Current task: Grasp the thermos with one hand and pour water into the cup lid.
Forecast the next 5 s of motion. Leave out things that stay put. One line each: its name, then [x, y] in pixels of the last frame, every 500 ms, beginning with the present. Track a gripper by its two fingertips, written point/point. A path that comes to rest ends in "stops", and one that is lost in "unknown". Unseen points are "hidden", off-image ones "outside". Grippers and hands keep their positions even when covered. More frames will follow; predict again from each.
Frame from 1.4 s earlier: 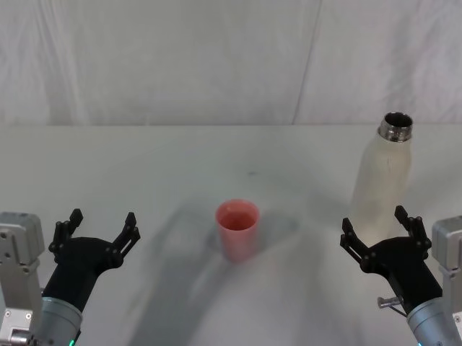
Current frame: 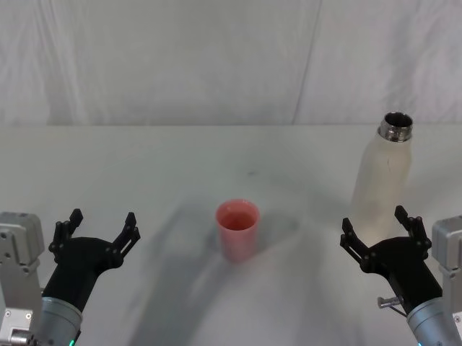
robot's right gripper: [346, 220]/[396, 210] [346, 220]/[396, 210] [349, 219]/[399, 209] [367, 211]/[416, 206] [371, 204]/[418, 201] [364, 196]/[411, 193] [359, 190]/[404, 186] [356, 186]/[401, 181] [356, 183]/[400, 178] stops

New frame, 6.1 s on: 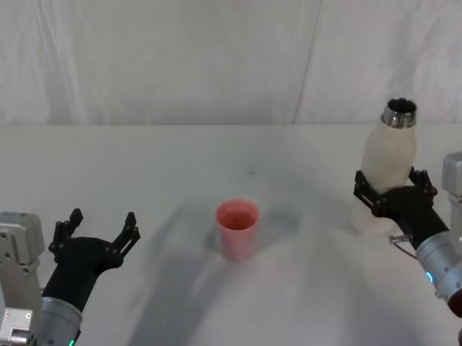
cream thermos bottle: [386, 169] [382, 160] [378, 151] [373, 144] [360, 144] [348, 144] [336, 147] [328, 158] [328, 167] [326, 172] [317, 178]
robot's right gripper: [359, 172]/[402, 164] [358, 162]/[402, 153] [357, 157]/[402, 144] [347, 152]/[390, 130] [339, 149]/[378, 119] [337, 153]/[372, 118] [324, 169]/[354, 132] [315, 178]/[340, 140] [316, 185]/[337, 147] [315, 189]/[333, 150] [305, 196]/[320, 157]

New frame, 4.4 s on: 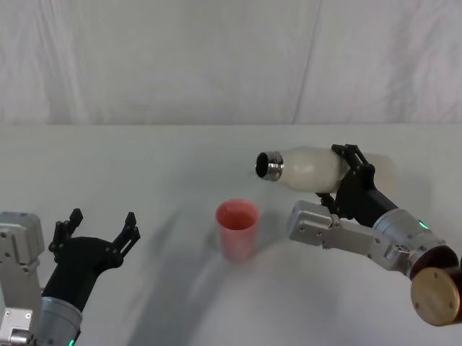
cream thermos bottle: [328, 171] [319, 177] [314, 180] [315, 181] [315, 181] [318, 177] [318, 177] [317, 177] [317, 175] [318, 172] [318, 166]
robot's right gripper: [316, 188]/[334, 149] [307, 196]/[322, 156] [305, 199]/[317, 159] [306, 199]/[317, 160] [307, 200]/[317, 161] [310, 195]/[319, 156] [310, 195]/[317, 156] [310, 196]/[316, 157] [311, 194]/[315, 156] [312, 191]/[315, 153] [311, 184]/[315, 146]

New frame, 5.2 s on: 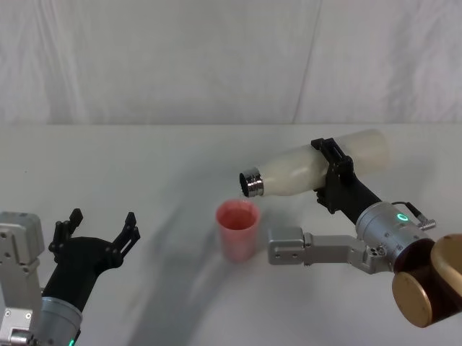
cream thermos bottle: [317, 164] [318, 161] [318, 161] [317, 160] [317, 161] [318, 162] [319, 158] [327, 149] [343, 140] [368, 148] [387, 160]
robot's right gripper: [311, 182]/[314, 144] [312, 181]/[316, 142] [312, 181]/[315, 142] [311, 179]/[314, 141] [310, 181]/[314, 142] [308, 181]/[320, 142] [307, 178]/[324, 138] [312, 166]/[342, 128] [325, 158]/[363, 127] [344, 160]/[387, 138] [359, 167]/[403, 153]

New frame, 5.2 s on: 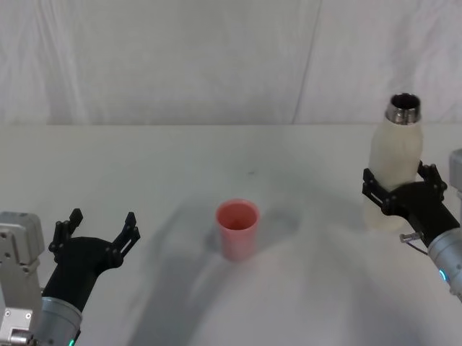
cream thermos bottle: [394, 165] [396, 172] [391, 171] [390, 172] [389, 173] [388, 174] stops
robot's right gripper: [367, 171]/[411, 161] [369, 176]/[412, 170] [363, 175]/[406, 168] [362, 176]/[404, 169] [362, 178]/[404, 171] [362, 178]/[404, 171] stops

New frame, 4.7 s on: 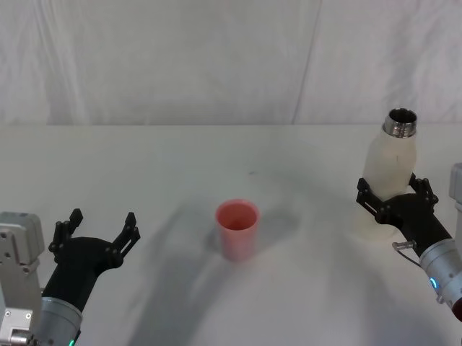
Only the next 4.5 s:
robot's right gripper: [361, 180]/[403, 174] [364, 181]/[407, 174] [366, 182]/[410, 175] [370, 184]/[414, 177] [376, 190]/[421, 183] [376, 203]/[422, 195] [350, 221]/[394, 211] [330, 231]/[373, 219] stops

